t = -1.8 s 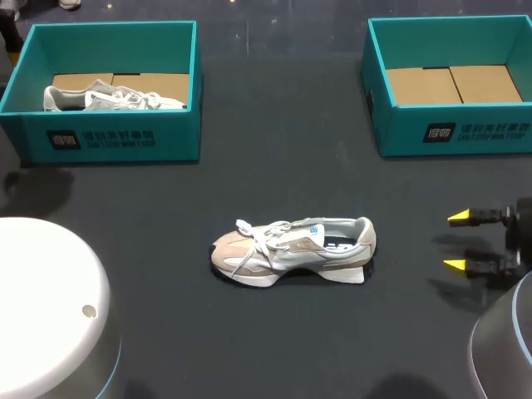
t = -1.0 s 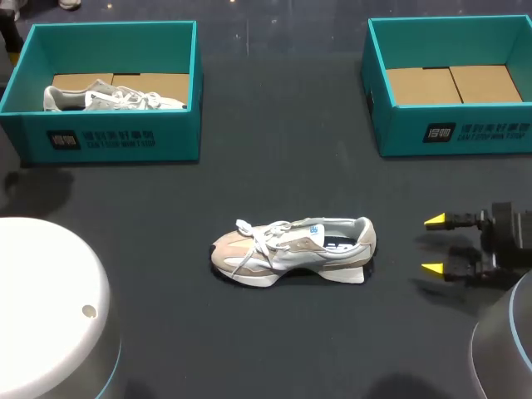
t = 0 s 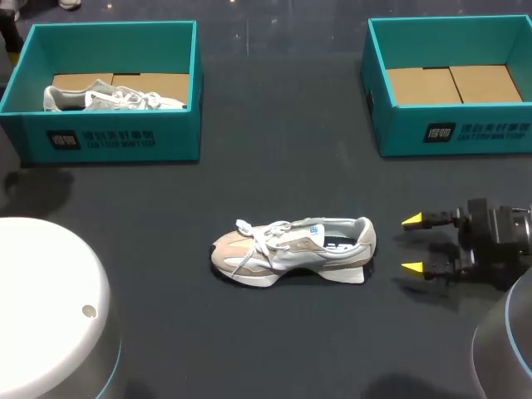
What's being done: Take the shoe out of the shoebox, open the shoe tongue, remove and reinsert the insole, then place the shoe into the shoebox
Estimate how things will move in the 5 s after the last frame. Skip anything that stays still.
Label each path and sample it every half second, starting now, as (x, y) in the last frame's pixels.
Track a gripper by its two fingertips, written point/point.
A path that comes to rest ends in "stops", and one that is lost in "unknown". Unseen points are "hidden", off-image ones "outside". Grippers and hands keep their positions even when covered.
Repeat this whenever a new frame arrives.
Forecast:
robot's right gripper: (403, 269)/(404, 231) (380, 265)/(379, 229) (371, 269)/(370, 231) (362, 270)/(360, 232) (354, 271)/(353, 233) (347, 271)/(346, 233) (343, 269)/(341, 231) (340, 270)/(337, 232) stops

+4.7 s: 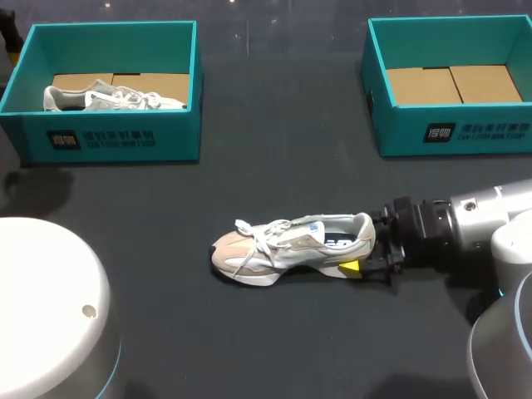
robot's left gripper: (11, 62)/outside (16, 67)/outside (43, 76)/outside (57, 81)/(10, 106) (57, 79)/(11, 103) (70, 95)/(39, 128) (125, 124)/(122, 160) (148, 129)/(155, 164) (161, 152)/(186, 182) (196, 174)/(239, 197) (205, 176)/(250, 197)

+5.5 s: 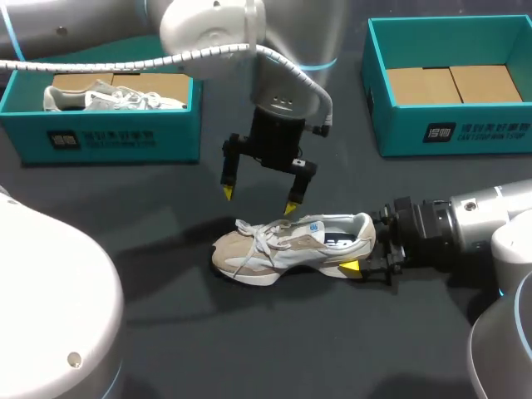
robot's left gripper: (233, 197)/(282, 209) (241, 205)/(291, 215) (264, 214)/(313, 221) (276, 219)/(321, 224) (285, 225)/(327, 232) (281, 227)/(320, 237) (287, 227)/(307, 233) (283, 223)/(301, 229) (291, 225)/(292, 226) (260, 227)/(261, 227) (235, 234)/(236, 234)

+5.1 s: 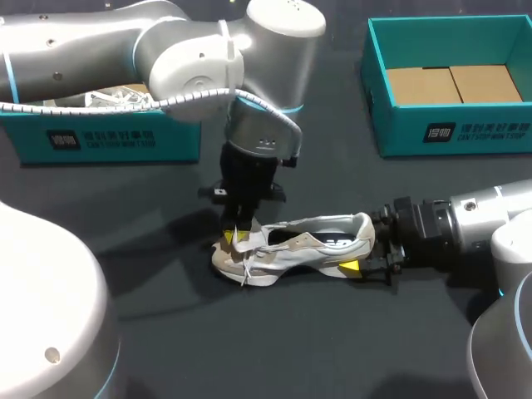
robot's left gripper: (231, 239)/(233, 239) (209, 242)/(230, 243) (221, 220)/(246, 221) (257, 199)/(286, 203) (295, 192)/(296, 193) (300, 191)/(300, 191) (308, 205)/(308, 205) (311, 200)/(311, 200) (317, 219)/(317, 219) (314, 219)/(314, 219) (317, 224)/(317, 224)

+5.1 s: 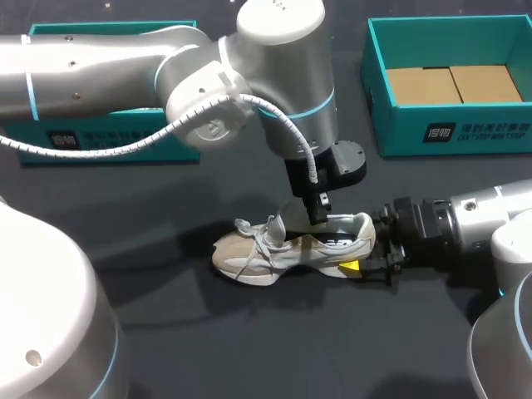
blue and black insole: (296, 249) (296, 249) (296, 249) (296, 249) (296, 249) (296, 248) (294, 243) (293, 238) (295, 233) (308, 231) (309, 233)
robot's left gripper: (319, 226)/(319, 226) (323, 241)/(323, 241) (311, 249)/(311, 249) (310, 247)/(312, 261) (309, 245)/(312, 256) (311, 246)/(312, 248) (304, 237)/(305, 238) (301, 232)/(302, 233) (305, 224)/(305, 224) (324, 221)/(325, 223) (326, 214)/(333, 232)

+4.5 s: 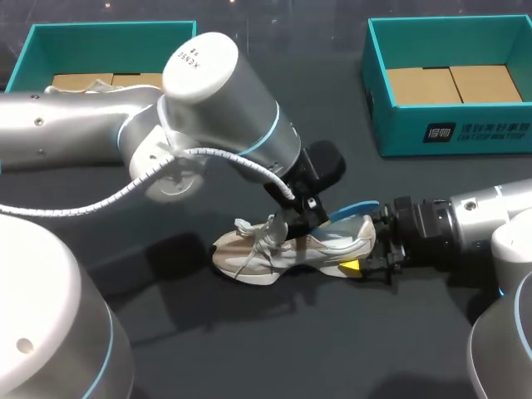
blue and black insole: (308, 231) (309, 233) (311, 233) (310, 233) (312, 230) (315, 226) (317, 227) (321, 224) (333, 209) (337, 192) (328, 179)
robot's left gripper: (324, 221)/(325, 223) (326, 214)/(333, 232) (330, 218)/(339, 236) (331, 214)/(338, 233) (334, 219)/(337, 229) (342, 215)/(343, 217) (338, 215)/(343, 229) (344, 220)/(344, 222) (353, 203)/(354, 205) (351, 188)/(351, 190) (349, 174)/(349, 176)

